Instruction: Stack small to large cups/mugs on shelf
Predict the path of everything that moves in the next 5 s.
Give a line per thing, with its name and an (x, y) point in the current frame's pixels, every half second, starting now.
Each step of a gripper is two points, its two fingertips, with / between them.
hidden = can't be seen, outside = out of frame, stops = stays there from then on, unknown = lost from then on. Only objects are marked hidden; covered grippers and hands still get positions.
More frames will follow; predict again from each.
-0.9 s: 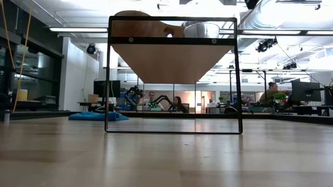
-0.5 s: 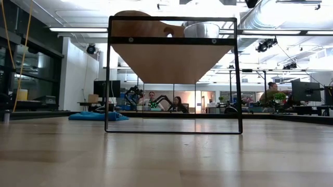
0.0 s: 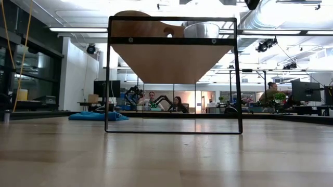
robot's left gripper: outside outside outside (77, 15)/(77, 15) (78, 27)/(78, 27) stops
robot's right gripper: outside outside outside outside outside outside (266, 6)/(266, 6) (259, 48)/(259, 48) (259, 52)/(259, 52) stops

